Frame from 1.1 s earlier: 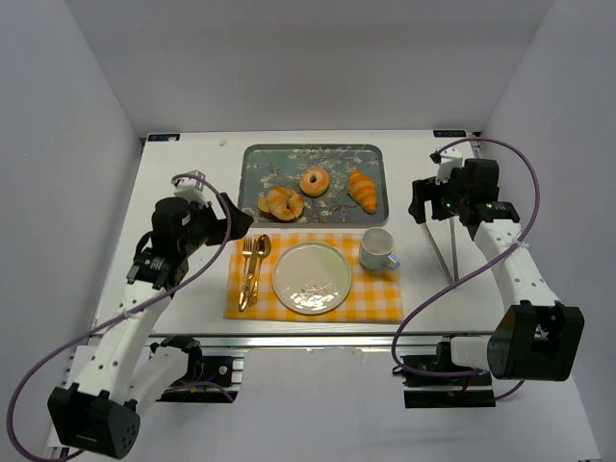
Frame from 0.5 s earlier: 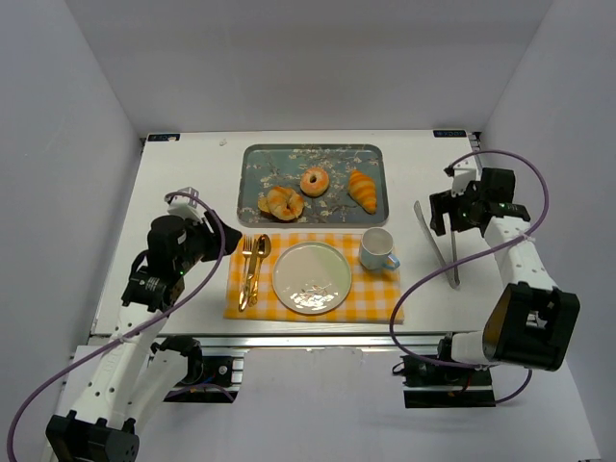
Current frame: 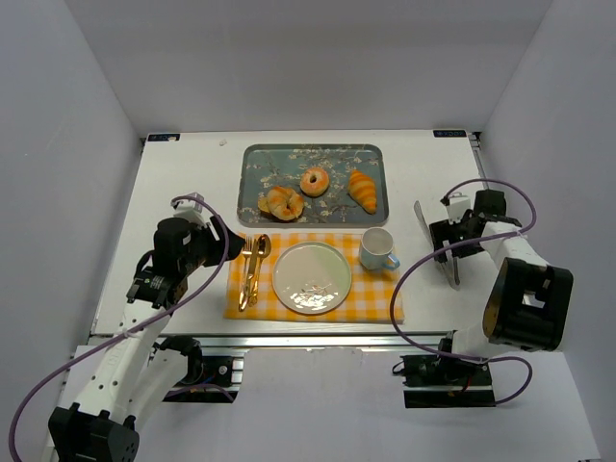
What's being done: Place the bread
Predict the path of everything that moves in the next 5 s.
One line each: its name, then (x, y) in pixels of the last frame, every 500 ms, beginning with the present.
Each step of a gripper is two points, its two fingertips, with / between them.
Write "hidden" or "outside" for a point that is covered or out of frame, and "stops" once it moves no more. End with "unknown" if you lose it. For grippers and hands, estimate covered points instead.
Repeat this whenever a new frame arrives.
metal tongs: (443, 241) (441, 239) (421, 218) (364, 170) (325, 194) (326, 197) (337, 190) (337, 202) (337, 230) (337, 258) (333, 258)
small bagel: (314, 181) (314, 181) (314, 181) (314, 181) (314, 181) (314, 181) (314, 181) (311, 196) (306, 230) (300, 262) (295, 265)
robot's left gripper: (225, 243)/(243, 240) (226, 245)/(244, 241) (224, 247)/(243, 243) (222, 245)/(240, 241) (216, 250)/(235, 245) stops
robot's right gripper: (437, 258)/(463, 251) (437, 260)/(456, 256) (442, 250)/(442, 250) (384, 184)/(390, 178) (341, 211)/(346, 202) (340, 206)/(346, 198) (354, 200)/(360, 189) (357, 198)/(359, 192) (360, 189)/(363, 184) (368, 265)/(369, 259) (364, 263)/(365, 257)

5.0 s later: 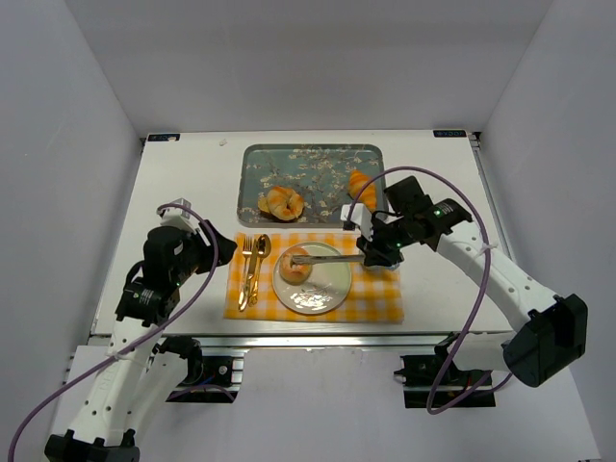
metal tongs: (333, 259) (323, 215) (322, 210) (320, 211) (318, 215) (320, 213) (329, 215) (342, 246) (352, 273) (351, 267) (370, 243)
round curled croissant: (284, 203) (284, 203) (284, 203) (284, 203) (283, 202) (285, 198) (294, 200) (304, 232) (311, 257) stops
robot's right gripper: (364, 263)/(365, 257) (342, 225)/(346, 218) (335, 220)/(342, 211) (330, 227)/(336, 217) (332, 226)/(335, 221) (333, 221)/(336, 216) (345, 226)/(348, 220) (369, 255)/(372, 248) (378, 284)/(381, 277) (379, 284)/(383, 273) (380, 240)/(383, 235)

